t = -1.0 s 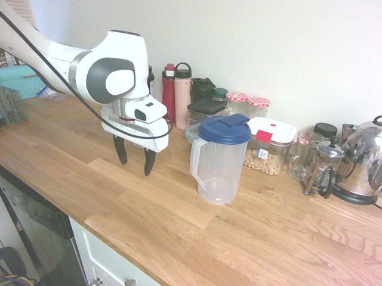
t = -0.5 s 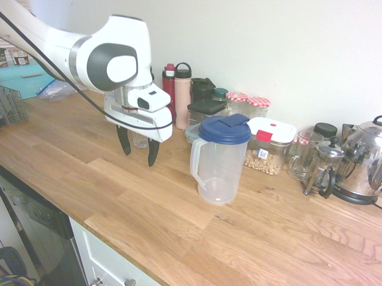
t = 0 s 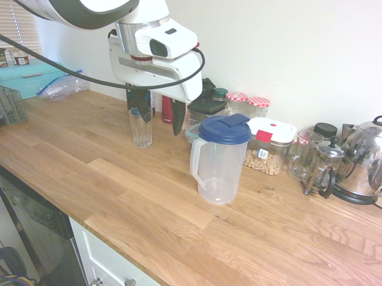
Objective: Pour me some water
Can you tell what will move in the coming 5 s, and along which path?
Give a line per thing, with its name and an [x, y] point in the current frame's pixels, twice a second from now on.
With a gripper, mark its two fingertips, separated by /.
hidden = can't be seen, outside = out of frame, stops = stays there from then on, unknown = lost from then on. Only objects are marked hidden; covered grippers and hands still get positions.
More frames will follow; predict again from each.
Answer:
clear plastic pitcher with blue lid: [221, 159] [221, 159] [221, 159] [221, 159] [221, 157] [219, 149] [209, 135] [180, 119] [161, 116] [156, 120] [160, 121]
gripper: [176, 130]/[149, 118] [197, 152]/[169, 138] [210, 160]/[185, 148] [211, 160]/[188, 149] [207, 157]/[195, 151] [205, 154]/[202, 153] [201, 134]/[199, 134] [171, 106]/[169, 106] [160, 101]/[158, 102] [154, 100]/[152, 101] [156, 95]/[155, 96]

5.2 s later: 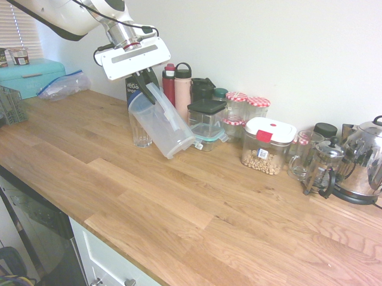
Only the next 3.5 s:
clear plastic pitcher with blue lid: [161, 122] [166, 106] [172, 82] [197, 121] [239, 142] [259, 152] [249, 163] [246, 166]
gripper: [158, 97]/[156, 98] [160, 86]/[158, 87] [173, 63]/[171, 64] [192, 109]/[189, 109] [228, 137]/[225, 136] [239, 151]/[237, 150] [231, 160]/[229, 159] [227, 162]/[225, 161]

